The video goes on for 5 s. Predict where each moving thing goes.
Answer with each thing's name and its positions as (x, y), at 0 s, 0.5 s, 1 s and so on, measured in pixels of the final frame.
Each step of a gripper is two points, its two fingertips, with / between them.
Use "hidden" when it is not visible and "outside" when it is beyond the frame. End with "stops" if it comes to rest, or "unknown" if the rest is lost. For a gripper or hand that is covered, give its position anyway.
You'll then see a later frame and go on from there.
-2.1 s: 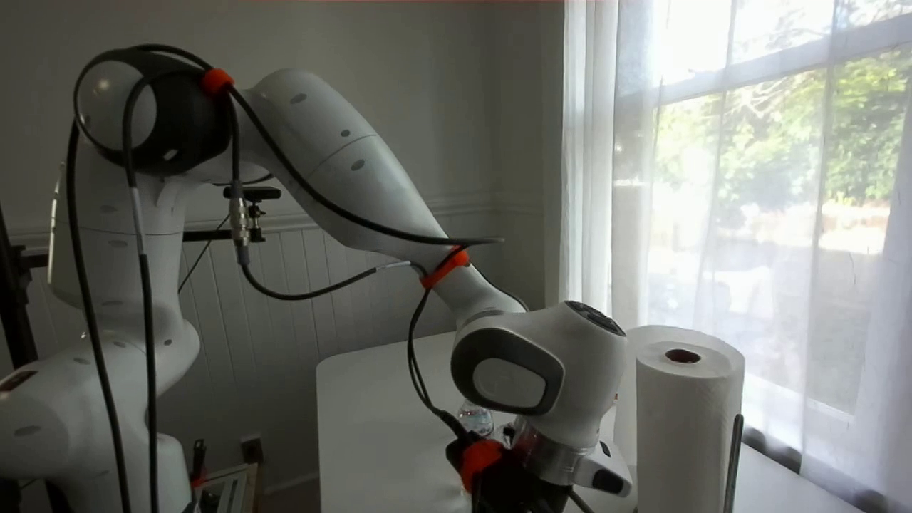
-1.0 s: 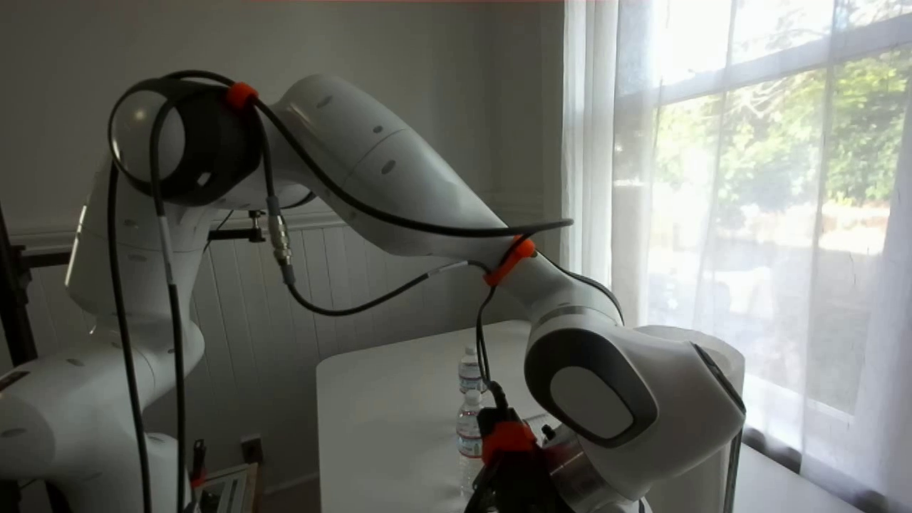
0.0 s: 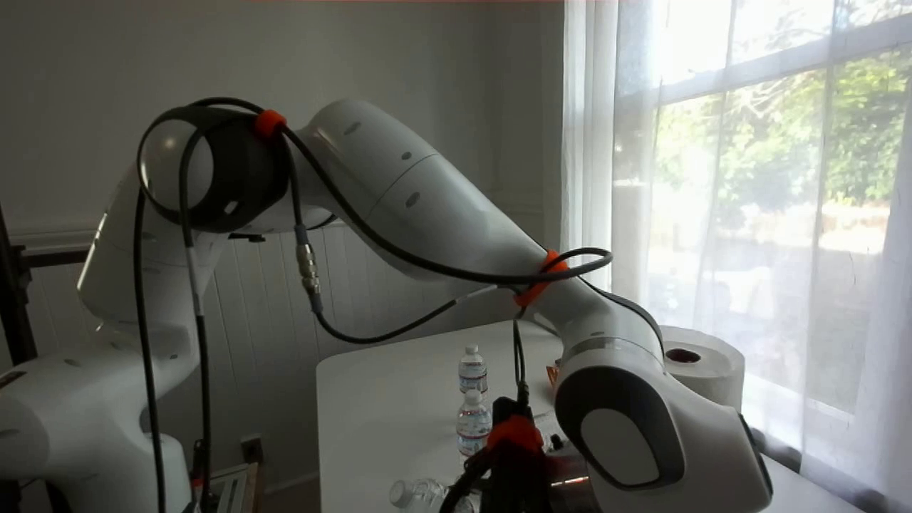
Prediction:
gripper: outside/(440, 503) outside/(423, 499) outside/(426, 509) outside outside/(432, 510) outside/(448, 504) outside/(469, 503) outside/(501, 492) outside/(519, 486) outside/(526, 456) (545, 460)/(520, 418)

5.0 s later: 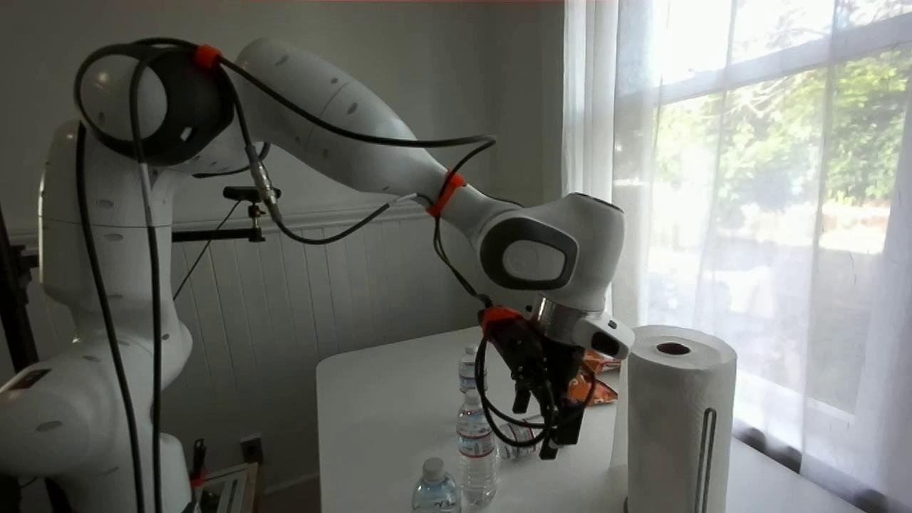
clear plastic water bottle: (530, 436) (530, 436) (530, 436) (530, 436) (530, 436) (534, 435) (534, 434) (539, 426) (545, 417) stops
gripper: (545, 460)/(520, 418) (540, 433)/(511, 403) (532, 437)/(502, 410) (530, 446)/(501, 419) (530, 458)/(503, 431) (528, 453)/(511, 437) (527, 452)/(511, 436) (527, 439)/(512, 422) (521, 429)/(512, 409) stops

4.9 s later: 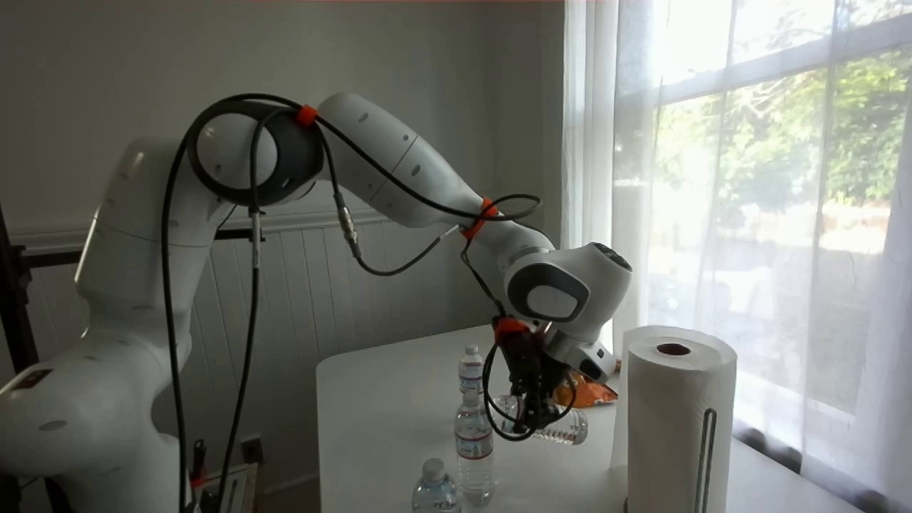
gripper: (517, 433)/(510, 412) (516, 422)/(514, 400) (516, 428)/(515, 405) (514, 420)/(519, 398) (514, 412)/(526, 393) (518, 406)/(535, 392) (522, 407)/(542, 396) (524, 401)/(545, 391) (526, 404)/(548, 396) (524, 407)/(553, 397) (523, 409)/(562, 395)

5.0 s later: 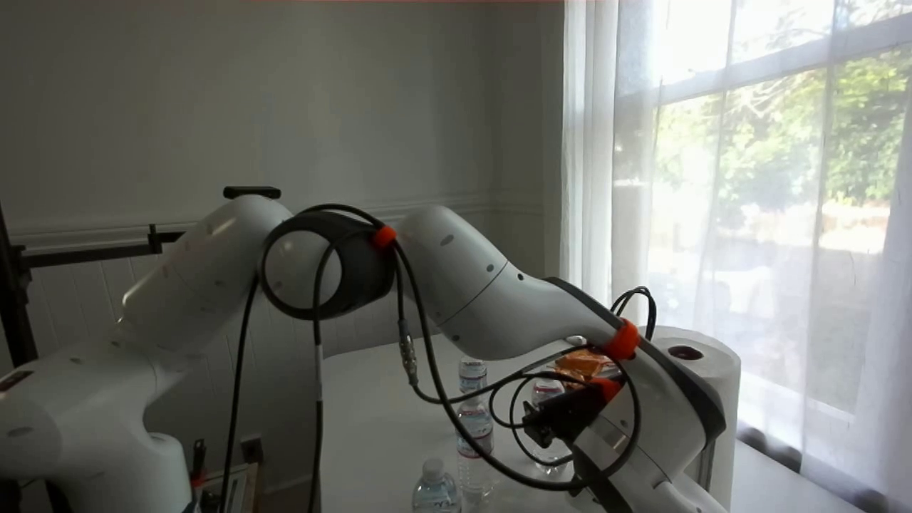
gripper: (523, 409)/(562, 395) (525, 402)/(564, 387) (525, 390)/(563, 374) (519, 383)/(556, 366) (512, 377)/(547, 355) (514, 368)/(542, 340) (505, 358)/(522, 327) (504, 346)/(506, 320) (526, 333)/(520, 307) (514, 324)/(509, 298) (502, 315)/(497, 290)

